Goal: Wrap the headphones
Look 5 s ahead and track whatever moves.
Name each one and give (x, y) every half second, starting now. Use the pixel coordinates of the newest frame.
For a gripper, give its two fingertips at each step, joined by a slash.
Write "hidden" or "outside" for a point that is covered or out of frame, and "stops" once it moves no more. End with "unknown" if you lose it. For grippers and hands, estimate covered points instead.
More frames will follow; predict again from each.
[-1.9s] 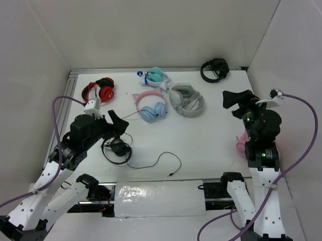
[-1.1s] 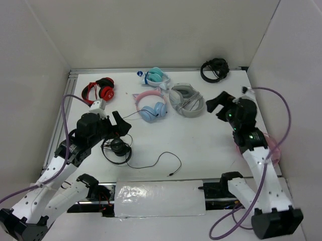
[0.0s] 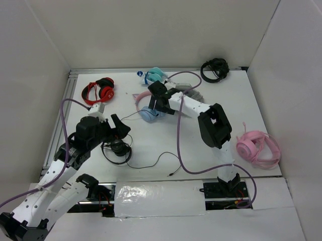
pink and blue cat-ear headphones: (151, 105) (150, 107) (150, 118) (165, 145) (165, 140) (165, 137) (165, 137) (165, 137) (167, 126) (166, 117) (165, 121)
robot's left gripper: (115, 130)/(129, 128) (113, 133)/(128, 129) (116, 135)/(130, 131) (120, 136)/(134, 133) (121, 135)/(135, 132) (134, 123)/(147, 126) (151, 111)/(160, 122) (154, 117)/(163, 127) (155, 115)/(156, 115) (148, 112)/(149, 112) (147, 122)/(147, 123)
robot's right gripper: (154, 109)/(169, 112) (158, 109)/(167, 110) (162, 117)/(171, 114) (173, 139)/(178, 132) (169, 127)/(181, 116) (172, 128)/(188, 123) (181, 134)/(197, 131) (184, 138)/(199, 135) (184, 139)/(199, 136) (174, 141)/(187, 139) (174, 124)/(188, 129)

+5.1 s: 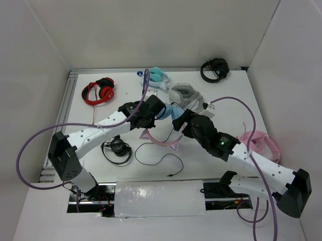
pink and blue cat-ear headphones: (165, 124) (163, 122) (161, 125) (164, 123) (172, 120) (188, 111) (184, 111) (183, 108) (189, 81) (194, 79) (178, 95)
robot's left gripper: (147, 122)/(148, 122) (142, 127)/(143, 127) (139, 134)/(140, 134) (144, 129)/(145, 129) (137, 130)/(155, 128) (139, 132)/(153, 141) (148, 126)/(160, 137) (154, 123)/(162, 134) (158, 130)/(158, 130) (148, 134)/(148, 134) (151, 139)/(151, 139)
robot's right gripper: (173, 121)/(186, 127) (172, 128)/(183, 131) (171, 127)/(179, 129) (174, 126)/(176, 126) (186, 122)/(188, 122) (203, 112)/(205, 112) (193, 104)/(195, 103) (188, 98)/(189, 97) (207, 79)/(209, 80) (215, 83)/(218, 83) (198, 89)/(201, 89)

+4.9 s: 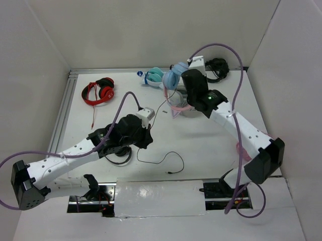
pink and blue cat-ear headphones: (181, 86) (167, 120) (168, 140) (167, 146) (164, 133) (161, 120) (164, 108) (166, 106) (166, 105) (168, 103) (166, 99)
robot's left gripper: (152, 139)/(152, 139) (150, 131)/(150, 131) (155, 124)/(155, 124) (159, 122)/(159, 122) (157, 126)/(158, 127) (158, 129)/(160, 140) (157, 128)/(160, 144) (156, 129)/(159, 146) (156, 126)/(160, 141) (158, 118)/(162, 132) (173, 117)/(174, 130)
robot's right gripper: (202, 85)/(204, 84) (179, 108)/(181, 106) (170, 126)/(171, 124) (169, 126)/(169, 124) (168, 114)/(169, 112) (170, 106)/(171, 105) (174, 100)/(176, 99) (176, 99)/(178, 98) (177, 100)/(179, 99) (178, 96)/(180, 95) (174, 93)/(176, 92)

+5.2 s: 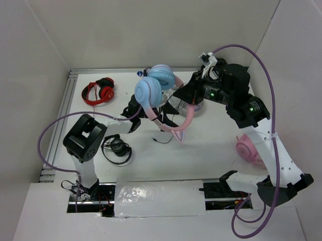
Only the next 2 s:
pink and blue cat-ear headphones: (165, 98) (170, 95) (182, 94) (183, 97) (177, 100)
robot's left gripper: (179, 114)/(180, 127) (183, 118)/(183, 118) (159, 114)/(159, 114) (151, 120)/(151, 120) (144, 123)/(144, 123)
robot's right gripper: (174, 93)/(175, 92) (175, 90)/(177, 90) (197, 93)/(199, 93) (198, 99)/(200, 99) (188, 100)/(190, 100)

